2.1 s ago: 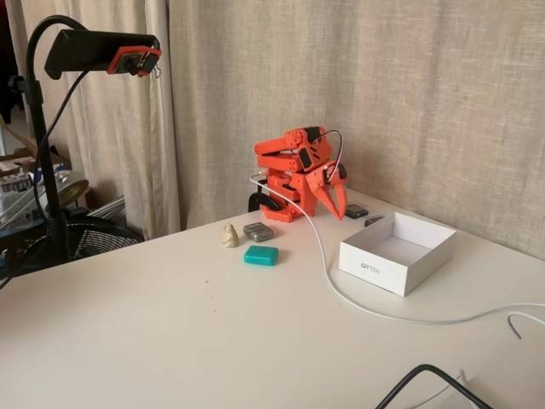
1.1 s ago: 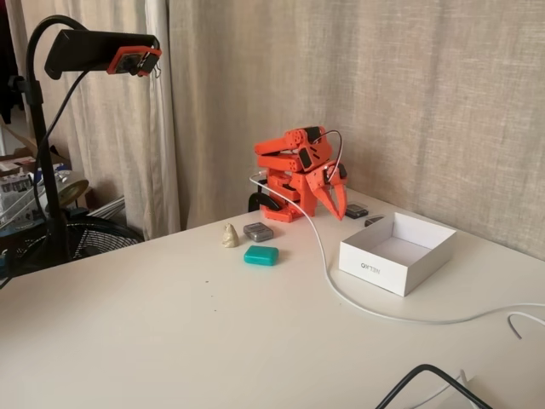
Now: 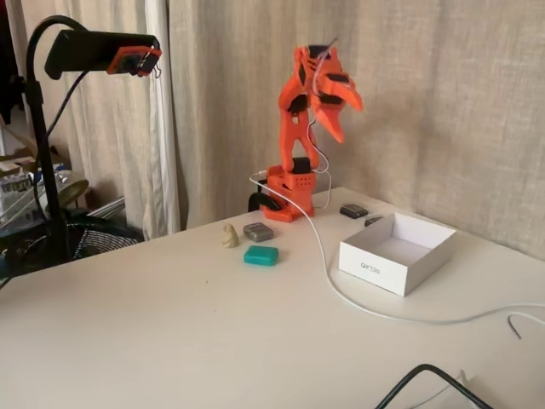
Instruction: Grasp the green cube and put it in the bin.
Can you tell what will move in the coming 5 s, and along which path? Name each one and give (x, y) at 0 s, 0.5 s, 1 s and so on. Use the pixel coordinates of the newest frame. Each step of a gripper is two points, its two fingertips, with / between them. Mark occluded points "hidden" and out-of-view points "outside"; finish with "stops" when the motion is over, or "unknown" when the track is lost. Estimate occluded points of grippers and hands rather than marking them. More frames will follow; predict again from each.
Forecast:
teal rounded box: (261, 256) (261, 256) (261, 256) (261, 256) (261, 256) (260, 257) (260, 256) (259, 270) (253, 300) (252, 307) (252, 307)
gripper: (340, 143)/(355, 117) (274, 214)/(258, 228) (260, 232)/(238, 254) (261, 243)/(245, 268) (268, 246)/(256, 274) (265, 251)/(253, 279) (265, 252)/(260, 265) (263, 259)/(258, 270) (308, 233)/(308, 233) (231, 249)/(222, 237) (229, 272)/(220, 276)

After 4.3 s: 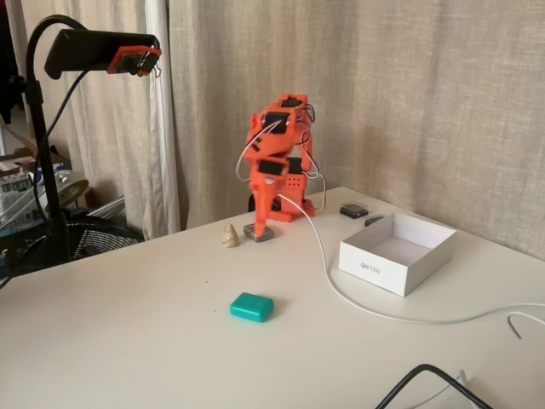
gripper: (263, 235)/(265, 224) (228, 264)/(217, 268) (230, 294)/(224, 297) (263, 260)/(264, 254) (355, 190)/(378, 160) (341, 219)/(360, 208) (340, 219)/(340, 219) stops

